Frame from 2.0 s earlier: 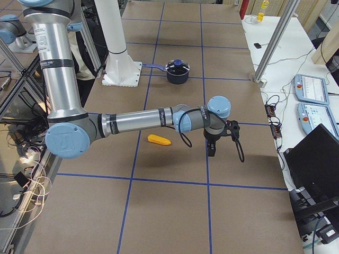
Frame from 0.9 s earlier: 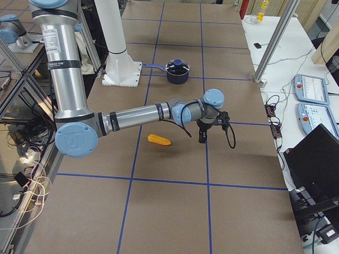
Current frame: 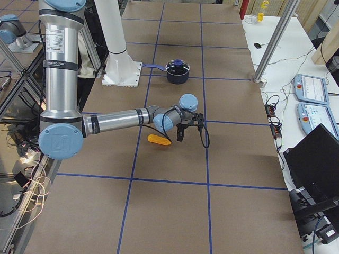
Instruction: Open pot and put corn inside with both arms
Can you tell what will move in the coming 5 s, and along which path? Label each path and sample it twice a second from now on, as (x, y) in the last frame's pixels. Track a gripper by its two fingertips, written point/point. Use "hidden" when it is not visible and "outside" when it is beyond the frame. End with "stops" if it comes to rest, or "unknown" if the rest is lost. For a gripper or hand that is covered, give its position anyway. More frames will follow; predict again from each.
yellow corn cob: (159, 140) (159, 140) (159, 140) (159, 140) (159, 140) (159, 140) (159, 140) (160, 139) (161, 138) (165, 134) (169, 130)
robot's left gripper: outside outside/(188, 4) (187, 6)/(187, 10) (186, 12)/(186, 17) (187, 17)/(188, 23) (187, 23)/(189, 29) (186, 32)/(189, 37) (185, 35)/(187, 42) (184, 40)/(186, 46) (183, 46)/(185, 53) (182, 54)/(184, 61)
robot's right gripper: (180, 125)/(179, 139) (171, 132)/(170, 145) (167, 132)/(166, 145) (165, 131)/(163, 144) (161, 135)/(160, 146) (160, 137)/(159, 147) (160, 137)/(158, 145) (160, 137)/(159, 144) (161, 136)/(160, 141) (164, 134)/(163, 138) (170, 127)/(169, 132)

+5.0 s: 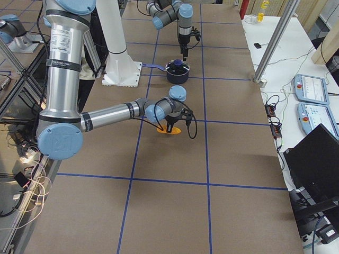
yellow corn cob: (169, 130) (170, 128) (171, 127) (172, 126) (175, 120) (180, 105) (185, 79) (185, 71) (184, 63) (182, 65) (178, 69)
glass lid with blue knob: (177, 66) (177, 66) (177, 66) (177, 66) (177, 64) (177, 57) (178, 42) (179, 35) (180, 28) stops
robot's left gripper: (182, 54)/(184, 61) (181, 57)/(183, 64) (178, 59)/(180, 66) (178, 60)/(180, 67) (178, 61)/(179, 66) (177, 53)/(177, 58) (180, 38)/(179, 43) (184, 30)/(182, 34) (184, 23)/(182, 26) stops
robot's right gripper: (169, 127)/(168, 132) (171, 125)/(170, 130) (172, 125)/(171, 129) (172, 124)/(171, 129) (174, 121)/(173, 126) (183, 104)/(182, 108) (185, 78)/(184, 81) (183, 63)/(182, 66) (184, 59)/(183, 63) (184, 62)/(183, 65) (182, 62)/(181, 66)

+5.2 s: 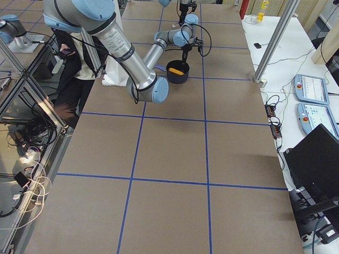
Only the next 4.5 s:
robot's left gripper: (183, 23)/(181, 27) (183, 25)/(181, 28) (183, 25)/(181, 28) (184, 25)/(182, 29) (185, 27)/(182, 30) (185, 27)/(183, 30) (187, 26)/(184, 30) (191, 18)/(188, 21) (193, 1)/(189, 5) outside
robot's right gripper: (184, 59)/(183, 66) (197, 65)/(197, 75) (208, 82)/(210, 93) (211, 96)/(215, 109) (210, 99)/(215, 112) (210, 99)/(214, 112) (211, 99)/(215, 112) (213, 101)/(216, 115) (214, 107)/(216, 121) (208, 119)/(210, 134)

